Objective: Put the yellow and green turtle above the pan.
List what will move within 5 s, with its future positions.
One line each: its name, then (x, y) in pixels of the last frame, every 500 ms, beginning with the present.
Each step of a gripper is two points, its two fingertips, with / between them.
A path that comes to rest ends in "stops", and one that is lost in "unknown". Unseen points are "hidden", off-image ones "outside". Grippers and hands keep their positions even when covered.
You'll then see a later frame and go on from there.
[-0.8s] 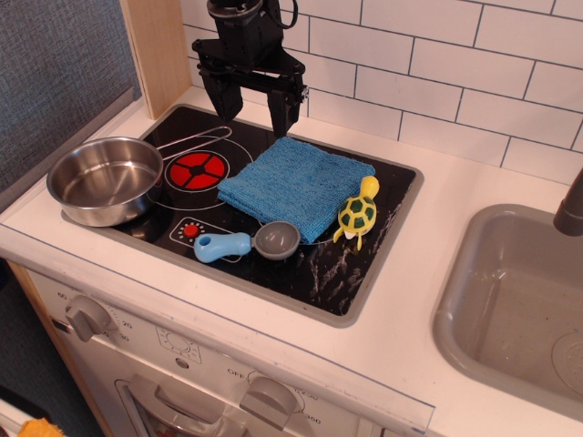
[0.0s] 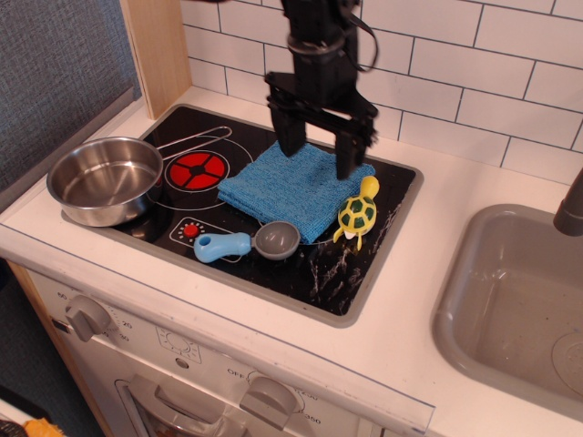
yellow and green toy turtle: (358, 213) (359, 214) (365, 217) (369, 219) (370, 209) (363, 178) (297, 128) (205, 96) (171, 107) (162, 120) (167, 129)
black robot gripper: (291, 155)/(344, 178) (322, 187)/(374, 216) (344, 212)/(395, 244) (348, 220)/(391, 246) (354, 213)/(388, 234) (349, 183)/(382, 202) (284, 135)/(317, 147) (196, 103)/(227, 114) (161, 113)/(192, 122) (150, 127)/(184, 136) (152, 138)/(192, 147)

